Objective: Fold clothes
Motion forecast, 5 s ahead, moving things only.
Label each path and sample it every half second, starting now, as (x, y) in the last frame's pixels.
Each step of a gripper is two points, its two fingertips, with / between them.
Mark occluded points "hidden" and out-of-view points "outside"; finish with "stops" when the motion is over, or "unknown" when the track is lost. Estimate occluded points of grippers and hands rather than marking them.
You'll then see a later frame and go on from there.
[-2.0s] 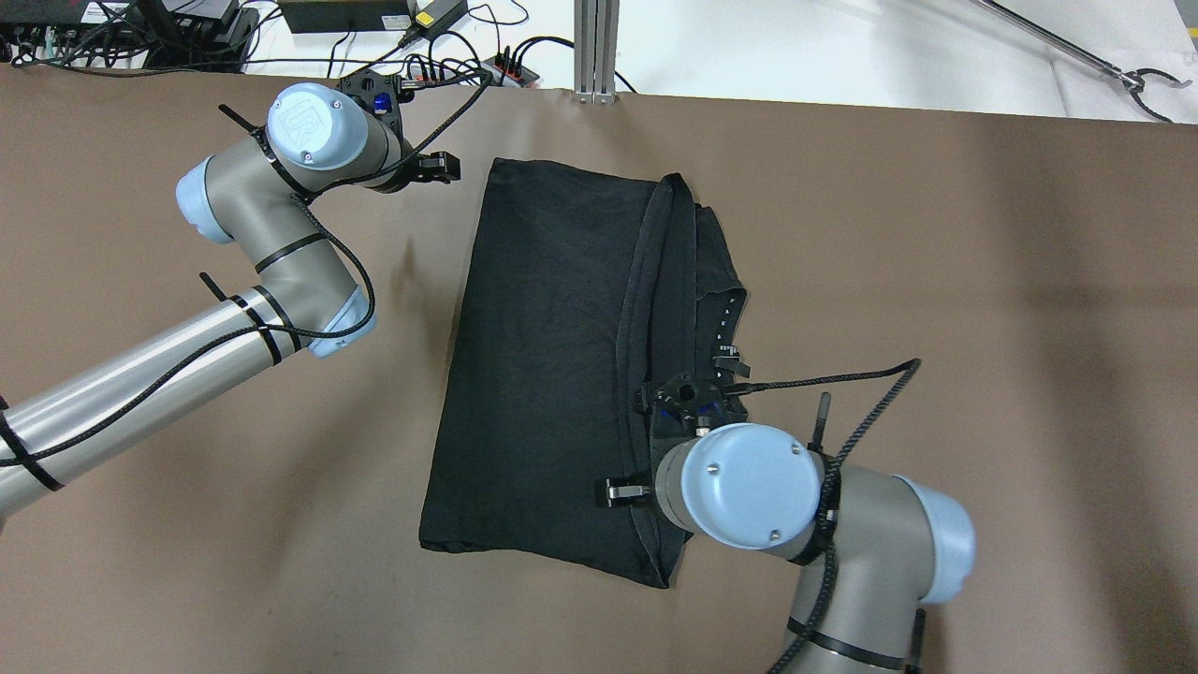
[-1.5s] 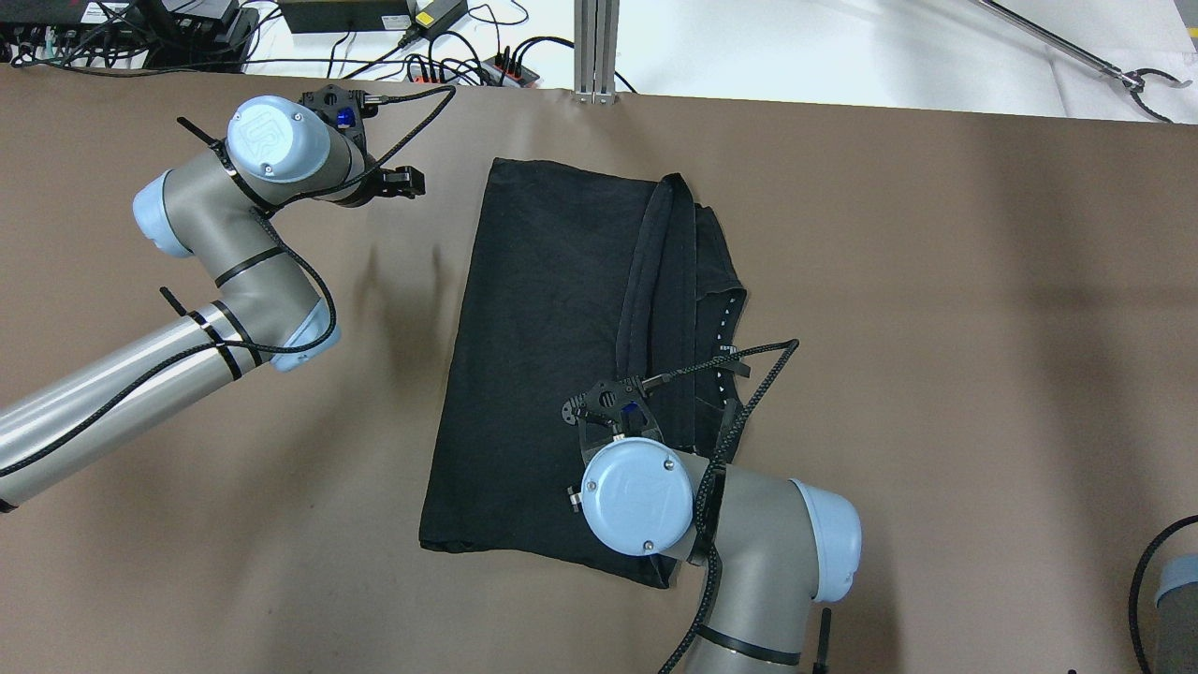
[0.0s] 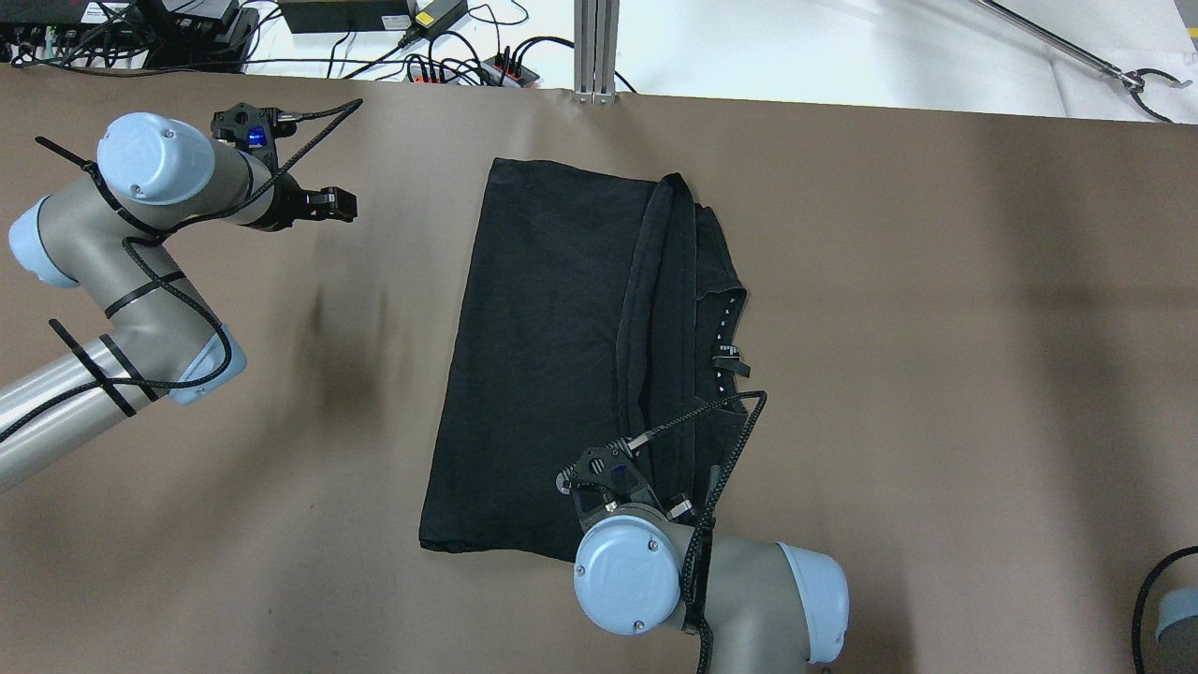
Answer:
black T-shirt: (577, 369) (582, 373) (601, 412) stops
robot's left gripper: (294, 220)/(350, 215) (291, 221)/(346, 217) (291, 221)/(346, 217) (291, 220)/(347, 215) (289, 222)/(345, 217) (274, 231)/(331, 226) stops
robot's right gripper: (643, 522)/(644, 521) (690, 544)/(691, 544) (716, 581)/(718, 581) (689, 554)/(742, 541) (653, 490)/(719, 472) (663, 474)/(726, 454) (682, 459)/(743, 437) (739, 453)/(799, 425) (691, 395)/(752, 370) (676, 351)/(734, 330) (738, 307)/(794, 283)

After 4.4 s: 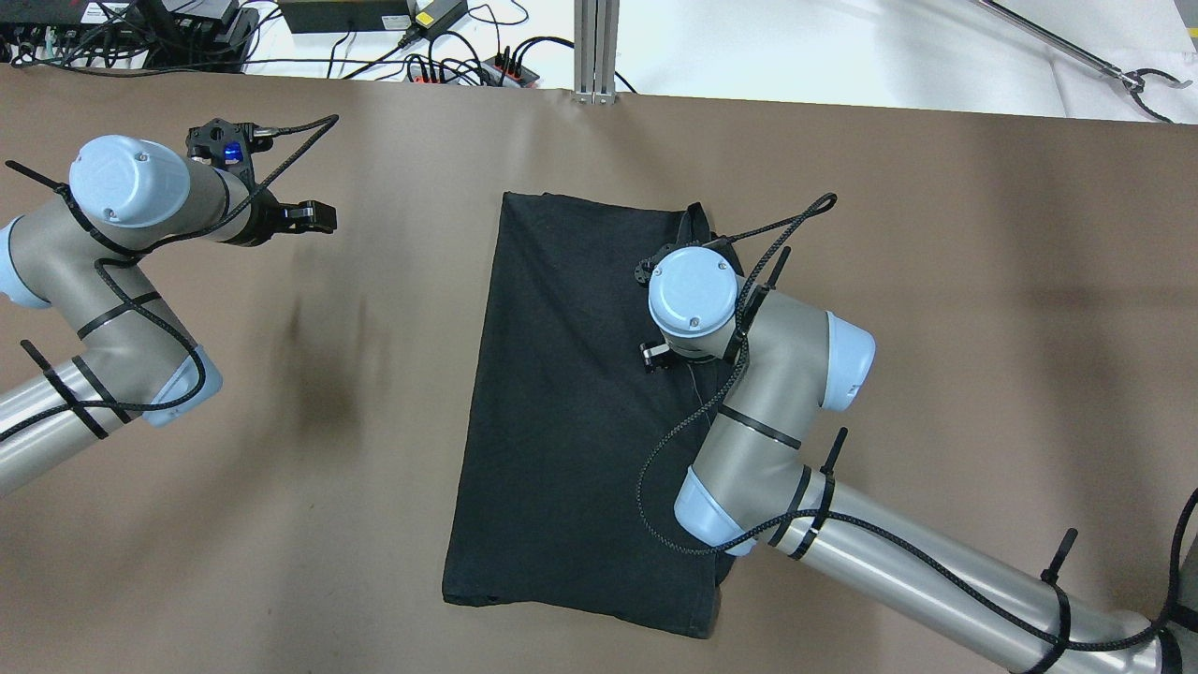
robot's left gripper: (273, 231)/(330, 226) (272, 231)/(329, 226) (269, 231)/(327, 226) (276, 232)/(337, 227) (292, 229)/(352, 224) (305, 223)/(365, 219) (309, 219)/(369, 215) (311, 220)/(371, 216) (317, 226)/(376, 220) (382, 276)/(437, 250) (441, 452)/(491, 423)
robot's right gripper: (671, 362)/(730, 341) (714, 316)/(770, 294) (730, 306)/(792, 295) (667, 401)/(723, 439) (684, 506)/(722, 556) (698, 534)/(733, 579) (704, 547)/(730, 582) (707, 560)/(719, 575) (708, 563)/(710, 565) stops

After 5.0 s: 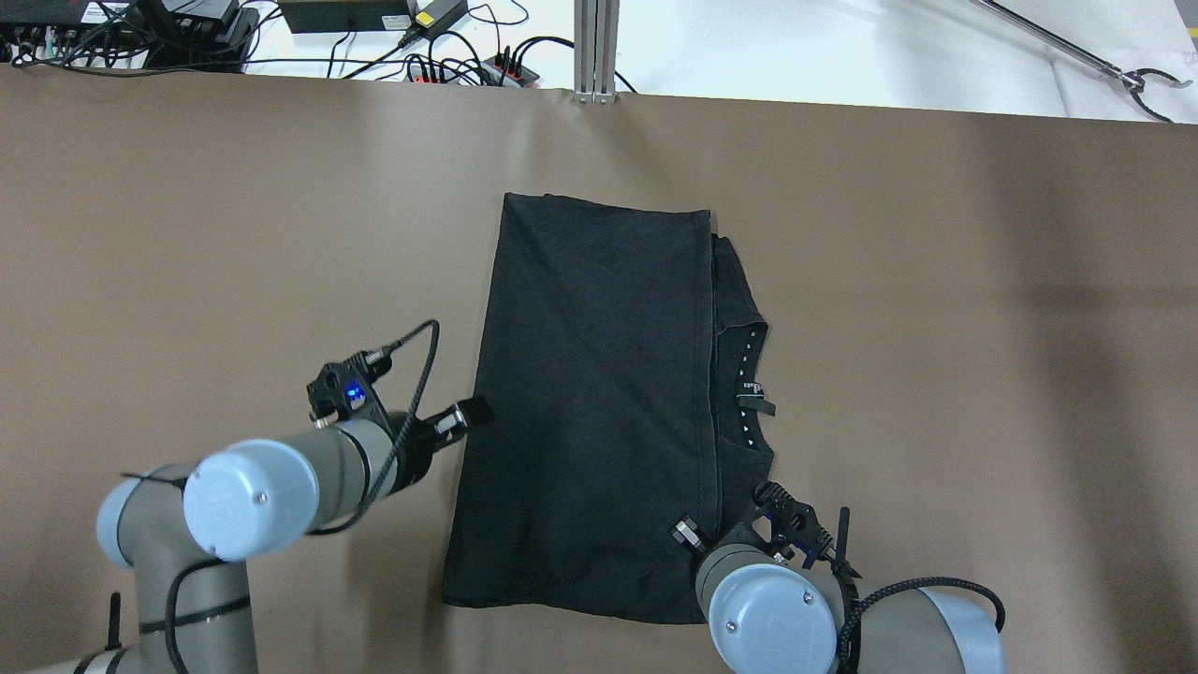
black T-shirt: (601, 412) (601, 412) (601, 412) (601, 412) (601, 413) (599, 417) (607, 403) (612, 346) (616, 319) (615, 312) (614, 306)
robot's left gripper: (437, 438)/(488, 409) (453, 530)/(494, 509) (439, 559)/(478, 538) (446, 579)/(477, 563) (456, 588)/(474, 578) (457, 586)/(458, 586) (461, 519)/(462, 519) (470, 330)/(471, 329) (493, 223)/(494, 223) (464, 197)/(498, 174) (441, 179)/(492, 148)
robot's right gripper: (710, 555)/(712, 557) (711, 554)/(713, 556) (712, 550)/(713, 552) (713, 545)/(715, 547) (714, 545)/(715, 547) (709, 545)/(711, 547) (715, 517)/(717, 519) (727, 361)/(729, 363) (714, 264)/(716, 266) (703, 181)/(733, 204) (725, 174)/(776, 204)

